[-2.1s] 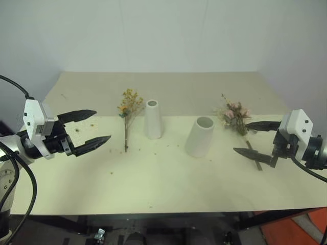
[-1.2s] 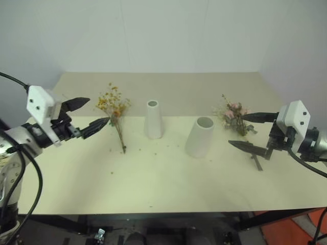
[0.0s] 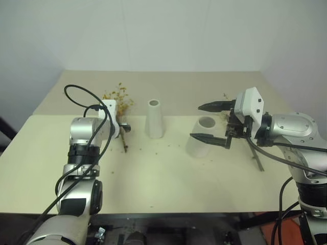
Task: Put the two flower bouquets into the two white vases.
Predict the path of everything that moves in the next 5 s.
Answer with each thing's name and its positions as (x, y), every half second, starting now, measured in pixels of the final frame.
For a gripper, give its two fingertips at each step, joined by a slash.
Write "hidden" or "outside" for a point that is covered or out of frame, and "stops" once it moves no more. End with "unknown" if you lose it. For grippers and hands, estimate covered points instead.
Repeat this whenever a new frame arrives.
yellow flower bouquet: (117, 111) (113, 95) (108, 74) (102, 52) (91, 27) (103, 24) (121, 29) (131, 32) (134, 36) (125, 40) (134, 44)
left gripper: (111, 124)/(127, 128) (109, 112)/(121, 114) (105, 95)/(112, 96) (103, 76)/(107, 76) (108, 46)/(110, 46) (120, 39)/(123, 39) (136, 47)/(138, 48) (143, 53)/(145, 54) (145, 58)/(147, 59) (137, 63)/(139, 64) (145, 69)/(147, 70)
right gripper: (198, 108)/(190, 134) (201, 108)/(191, 134) (203, 108)/(193, 133) (205, 109)/(194, 133) (206, 113)/(194, 136) (209, 113)/(194, 136) (212, 114)/(197, 137) (215, 116)/(199, 139) (215, 117)/(199, 140) (216, 119)/(199, 142) (216, 120)/(199, 142)

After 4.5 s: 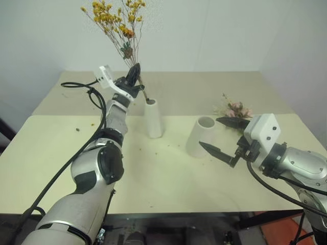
yellow flower bouquet: (125, 40) (134, 44) (144, 48) (153, 54) (156, 69) (152, 73) (147, 72) (144, 71) stops
left gripper: (137, 63)/(139, 64) (145, 69)/(147, 70) (152, 74)/(154, 76) (157, 80)/(160, 82) (155, 84)/(161, 91) (130, 91)/(143, 102) (127, 100)/(135, 122) (154, 104)/(158, 132) (153, 108)/(160, 133) stops
right gripper: (216, 119)/(199, 142) (216, 120)/(199, 142) (217, 121)/(200, 143) (218, 121)/(201, 143) (220, 119)/(203, 139) (231, 113)/(212, 133) (255, 114)/(236, 130) (265, 117)/(251, 133) (252, 116)/(244, 134) (242, 116)/(238, 134) (242, 116)/(239, 135)

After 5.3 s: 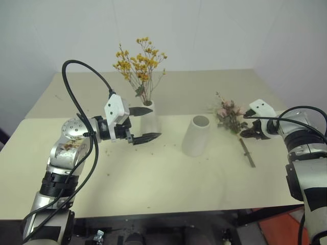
pink rose bouquet: (232, 122) (232, 122) (234, 118) (267, 43) (266, 29) (244, 39) (232, 49) (228, 66) (226, 81) (220, 87) (218, 88)
left gripper: (153, 110)/(161, 133) (153, 110)/(161, 133) (154, 110)/(162, 133) (156, 109)/(164, 133) (157, 108)/(165, 132) (156, 107)/(165, 130) (156, 109)/(164, 132) (156, 109)/(164, 132) (155, 108)/(164, 132) (150, 110)/(159, 135) (129, 115)/(137, 140)
right gripper: (244, 116)/(240, 134) (238, 117)/(230, 138) (241, 123)/(237, 130) (262, 60)/(259, 61) (253, 47)/(250, 47) (226, 72)/(222, 72) (215, 89)/(211, 89) (216, 100)/(202, 101) (213, 111)/(196, 119) (234, 119)/(217, 130) (272, 122)/(257, 139)

